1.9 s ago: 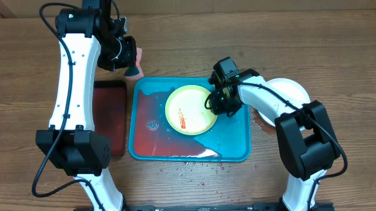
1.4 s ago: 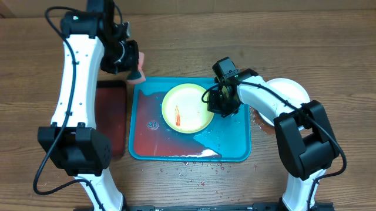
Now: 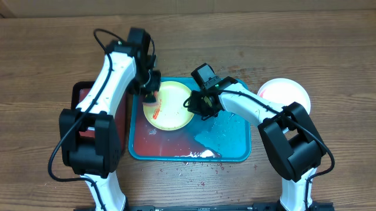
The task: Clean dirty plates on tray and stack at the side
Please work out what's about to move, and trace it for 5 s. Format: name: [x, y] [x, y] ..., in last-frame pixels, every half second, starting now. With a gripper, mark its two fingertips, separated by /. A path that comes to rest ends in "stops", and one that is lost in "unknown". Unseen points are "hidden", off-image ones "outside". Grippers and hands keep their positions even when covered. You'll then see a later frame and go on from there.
yellow plate: [169, 105] [170, 106] [170, 104] [170, 109] [170, 114] stops
pink and green sponge: [151, 95] [154, 108] [175, 101] [175, 108] [175, 115] [169, 109] [163, 100] [160, 109] [164, 111] [177, 101] [174, 108]
left gripper: [150, 98]/[152, 92] [153, 111]/[156, 105] [174, 104]/[177, 98] [174, 111]/[177, 105] [173, 117]/[177, 112] [168, 112]/[171, 106] [162, 103]/[164, 97] [159, 112]/[162, 106] [163, 113]/[166, 108] [176, 104]/[179, 98] [172, 111]/[176, 105]

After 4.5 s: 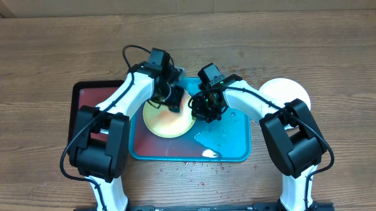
yellow plate: [169, 113] [169, 113] [168, 114] [168, 116] [167, 117] [167, 117] [177, 108] [186, 100] [192, 93] [186, 92] [188, 84]
pink and green sponge: [177, 101] [174, 108] [165, 106] [170, 111] [168, 108] [182, 117] [167, 100] [151, 83] [135, 70] [118, 69] [113, 71]
left gripper: [176, 104]/[179, 98] [172, 111]/[176, 105] [164, 109]/[167, 103] [169, 113]/[172, 108] [167, 110]/[170, 104] [181, 120]/[184, 114] [166, 103]/[168, 97] [151, 86]/[152, 79] [135, 73]/[135, 65] [118, 72]/[117, 65] [113, 74]/[112, 67]
right gripper: [192, 111]/[196, 113] [192, 111]/[195, 113] [191, 111]/[195, 114] [191, 113]/[194, 115] [191, 113]/[194, 115] [190, 113]/[194, 115] [199, 108]/[202, 110] [207, 103]/[211, 106] [211, 100]/[214, 103] [195, 103]/[193, 106] [198, 93]/[195, 98]

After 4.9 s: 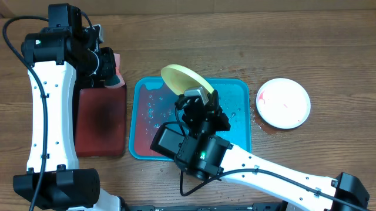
yellow plate: [187, 83] [192, 86] [197, 89] [245, 79] [280, 94] [283, 103] stops
pink and green sponge: [113, 71] [111, 73] [109, 76] [102, 83] [97, 89] [94, 98] [86, 116] [97, 126] [101, 128] stops
left gripper: [113, 74]/[113, 67] [111, 77]/[111, 69] [109, 79]/[108, 72] [103, 86]/[102, 79] [98, 92]/[96, 85] [95, 101]/[92, 94] [87, 118]/[84, 112] [98, 128]/[96, 122] [97, 114]/[91, 103] [90, 95]/[81, 78] [86, 84]/[75, 63]
right gripper: [196, 93]/[193, 98] [206, 94]/[206, 98] [216, 94]/[219, 97] [265, 87]/[267, 91] [295, 103]/[299, 109] [290, 104]/[303, 118] [284, 96]/[302, 111] [282, 94]/[301, 110] [301, 78]/[314, 102] [325, 57]/[330, 92] [325, 51]/[332, 85]

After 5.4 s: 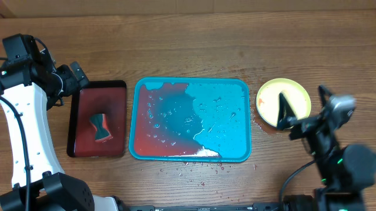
left gripper: [86, 84]/[75, 63] [86, 84]/[75, 63] [86, 84]/[75, 63] [86, 84]/[75, 63] [89, 97]/[74, 74] [93, 114]/[73, 88] [99, 124]/[75, 101] [111, 124]/[81, 112] [123, 124]/[87, 122] stops
right gripper: [281, 94]/[322, 86] [261, 119]/[294, 110] [260, 121]/[292, 112] [258, 124]/[290, 114] stops

